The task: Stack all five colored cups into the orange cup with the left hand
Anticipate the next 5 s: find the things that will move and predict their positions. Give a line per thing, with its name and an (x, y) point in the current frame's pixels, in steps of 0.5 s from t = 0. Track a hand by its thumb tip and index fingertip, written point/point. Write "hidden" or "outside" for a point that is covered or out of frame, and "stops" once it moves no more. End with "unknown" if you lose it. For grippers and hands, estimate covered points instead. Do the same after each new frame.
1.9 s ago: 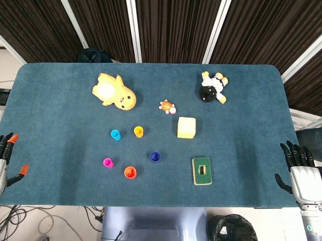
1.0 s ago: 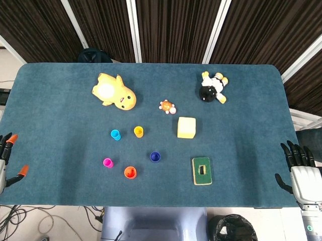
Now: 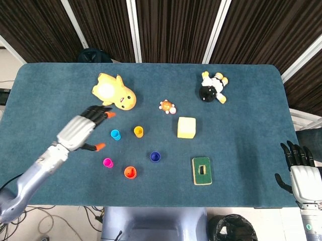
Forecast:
dark blue cup: (155, 157) (155, 157) (155, 157) (155, 157) (155, 157) (155, 157) (155, 157) (154, 156) (155, 152) (152, 149) (124, 159)
left robot hand: (104, 145)/(115, 114) (131, 154)/(145, 128) (145, 162)/(159, 140) (148, 164)/(160, 146) (149, 165)/(159, 149) (150, 163)/(159, 149) (153, 163)/(161, 152) (153, 162)/(160, 153) (154, 158)/(160, 148) (150, 155)/(158, 145) (122, 165)/(130, 155)
right robot hand: (276, 174)/(281, 143) (276, 173)/(281, 143) (276, 173)/(281, 143) (277, 173)/(282, 143) (277, 173)/(282, 142) (278, 172)/(283, 142) stops

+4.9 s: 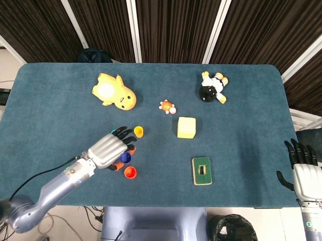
dark blue cup: (125, 158) (121, 166) (126, 170) (130, 171) stops
left robot hand: (123, 164)/(131, 153) (119, 171)/(127, 162) (123, 175)/(132, 166) (127, 176)/(136, 167) (126, 178)/(139, 165) (122, 173)/(136, 158) (110, 167)/(121, 151) (110, 146)/(119, 129) (122, 135)/(129, 118) (132, 135)/(139, 118) (136, 137)/(143, 121)
right robot hand: (278, 171)/(285, 141) (279, 171)/(287, 141) (281, 170)/(289, 140) (282, 169)/(291, 140) (283, 169)/(293, 140) (283, 169)/(293, 140) (282, 170)/(291, 140) (280, 170)/(288, 140) (280, 170)/(289, 140) (282, 169)/(292, 140) (283, 169)/(293, 139)

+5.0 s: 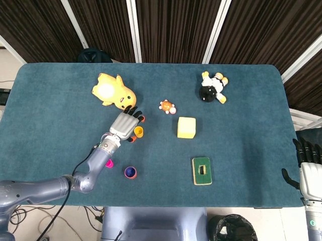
yellow cup: (138, 132) (138, 132) (139, 132) (139, 132) (139, 132) (127, 150) (123, 166) (127, 170) (130, 171) stops
left robot hand: (136, 137)/(143, 121) (136, 138)/(142, 125) (136, 138)/(142, 126) (137, 136)/(141, 127) (136, 137)/(141, 126) (123, 155)/(130, 144) (119, 171)/(126, 160) (123, 174)/(131, 165) (125, 173)/(137, 160) (123, 160)/(138, 139) (111, 138)/(119, 117)

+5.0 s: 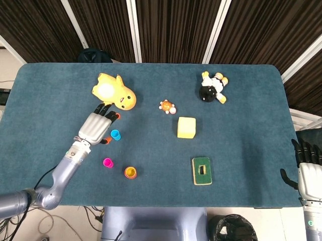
light blue cup: (116, 135) (116, 135) (116, 135) (117, 135) (122, 134) (130, 156) (129, 169) (129, 170) (133, 171) stops
left robot hand: (111, 138)/(119, 117) (112, 141)/(119, 121) (114, 143)/(119, 128) (117, 141)/(120, 131) (123, 139)/(126, 130) (129, 161)/(135, 152) (127, 175)/(134, 166) (127, 175)/(134, 167) (131, 176)/(139, 167) (128, 178)/(144, 161) (114, 173)/(126, 157)
right robot hand: (282, 169)/(292, 140) (283, 169)/(295, 139) (283, 168)/(295, 139) (283, 168)/(295, 139) (283, 168)/(295, 139) (284, 168)/(297, 139) (285, 168)/(298, 139) (286, 167)/(300, 139) stops

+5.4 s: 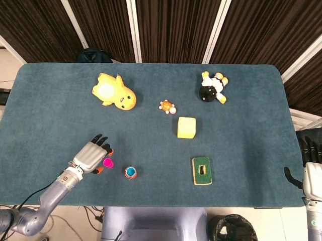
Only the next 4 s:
pink cup: (108, 163) (108, 163) (110, 162) (117, 162) (127, 165) (129, 169) (129, 170) stops
left robot hand: (103, 168)/(111, 154) (105, 169)/(111, 158) (108, 167)/(113, 158) (115, 166)/(121, 158) (124, 170)/(130, 161) (126, 173)/(133, 164) (125, 173)/(135, 161) (124, 171)/(137, 154) (69, 157)/(68, 131)

